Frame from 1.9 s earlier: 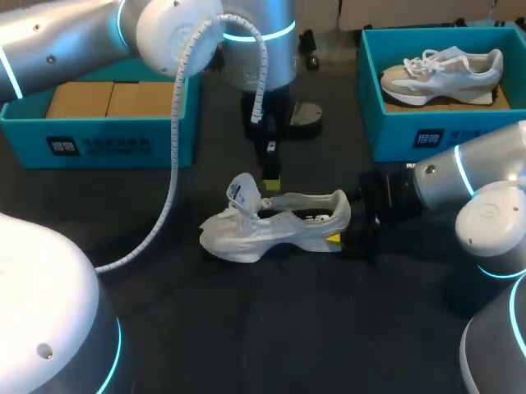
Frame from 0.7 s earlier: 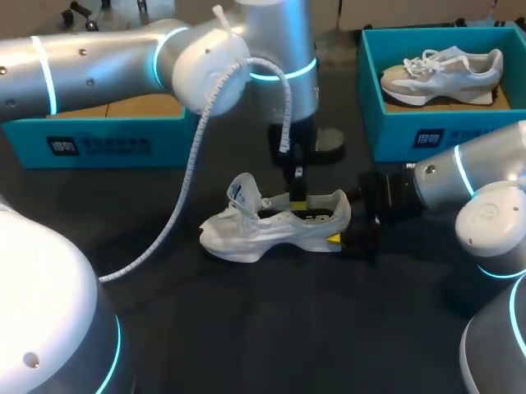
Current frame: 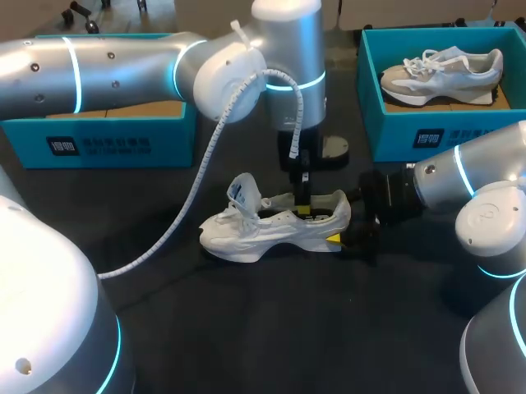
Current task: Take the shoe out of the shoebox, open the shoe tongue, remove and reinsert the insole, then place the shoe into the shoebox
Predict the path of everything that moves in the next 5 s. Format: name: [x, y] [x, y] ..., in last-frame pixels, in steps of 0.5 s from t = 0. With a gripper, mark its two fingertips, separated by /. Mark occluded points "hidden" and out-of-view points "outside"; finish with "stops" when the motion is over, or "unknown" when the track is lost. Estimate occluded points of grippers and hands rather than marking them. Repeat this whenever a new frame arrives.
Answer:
robot's left gripper: [304, 212]/[304, 213] [294, 222]/[294, 222] [300, 230]/[300, 233] [300, 223]/[299, 235] [299, 228]/[298, 233] [295, 223]/[294, 223] [287, 216]/[287, 216] [293, 226]/[291, 231] [301, 223]/[298, 236] stops

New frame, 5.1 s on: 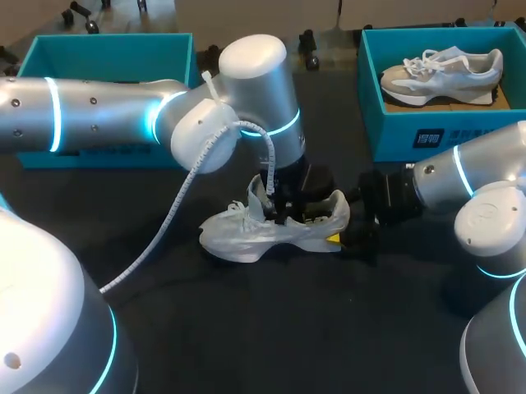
blue and black insole: [277, 226] [277, 226] [277, 225] [277, 221] [278, 218] [279, 215] [283, 216] [283, 215] [284, 215] [285, 215] [289, 212]
robot's left gripper: [299, 226]/[296, 235] [297, 228]/[296, 230] [295, 219]/[295, 220] [294, 212]/[294, 212] [293, 203]/[293, 204] [292, 199]/[292, 200] [298, 202]/[298, 203] [305, 195]/[300, 210] [310, 195]/[302, 219] [312, 198]/[307, 217] [317, 205]/[317, 207]

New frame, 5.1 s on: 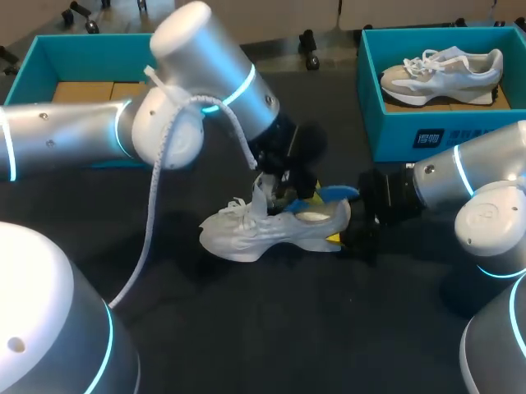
blue and black insole: [291, 211] [302, 186] [303, 163] [301, 157] [298, 148] [297, 145] [297, 142] [300, 130] [300, 124] [292, 130] [289, 131]
robot's left gripper: [319, 200]/[318, 202] [326, 169]/[326, 171] [325, 146]/[325, 148] [325, 132]/[325, 133] [324, 117]/[324, 116] [321, 104]/[321, 103] [314, 105]/[314, 105] [308, 85]/[308, 84] [312, 72]/[312, 71] [292, 77]/[292, 76] [294, 80]/[294, 79]

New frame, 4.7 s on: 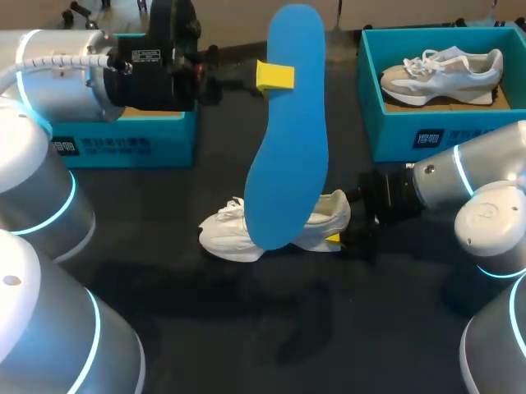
robot's right gripper: [328, 240]/[327, 212] [327, 244]/[327, 210] [328, 246]/[327, 212] [328, 245]/[327, 212] [328, 243]/[326, 211] [331, 241]/[330, 209] [328, 233]/[327, 201] [323, 228]/[322, 196] stops

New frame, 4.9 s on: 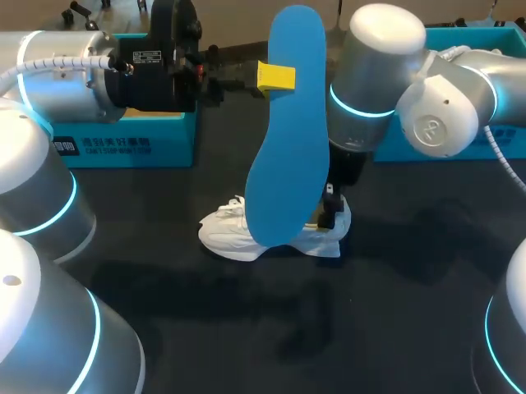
white sneaker: [275, 226] [275, 226] [275, 226] [275, 226] [275, 224] [274, 219] [273, 212] [273, 207] [273, 205] [276, 204] [280, 206]
robot's right gripper: [322, 230]/[322, 197] [328, 219]/[328, 186] [320, 204]/[318, 173] [304, 204]/[302, 174] [294, 210]/[294, 190] [289, 206]/[290, 204] [290, 199]/[290, 198] [294, 200]/[294, 199] [288, 196]/[289, 196] [286, 206]/[288, 206] [291, 214]/[293, 214]

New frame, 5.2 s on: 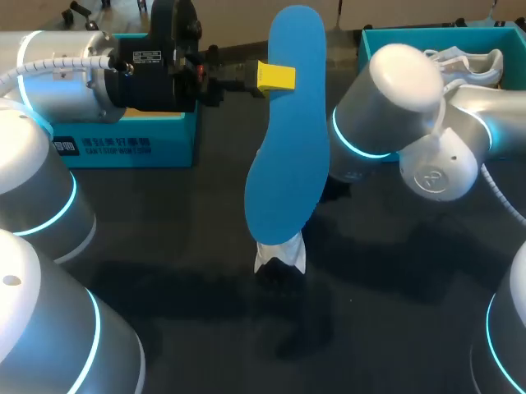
white sneaker: [281, 208] [281, 212] [280, 217] stops
blue and black insole: [289, 131] [289, 131] [289, 131] [289, 131] [289, 131] [288, 122] [287, 110] [285, 98] [280, 84] [274, 70] [278, 77]
robot's left gripper: [294, 80]/[294, 79] [294, 80]/[294, 79] [294, 80]/[294, 79] [294, 80]/[294, 79] [294, 80]/[294, 79] [294, 80]/[294, 79] [294, 80]/[294, 79] [284, 63]/[284, 62] [274, 54]/[273, 56] [263, 56]/[263, 59] [265, 67]/[264, 70]
robot's right gripper: [291, 215]/[293, 215] [290, 224]/[293, 224] [273, 210]/[301, 218] [272, 198]/[305, 210] [283, 176]/[307, 192] [316, 145]/[328, 165] [347, 123]/[351, 146] stops

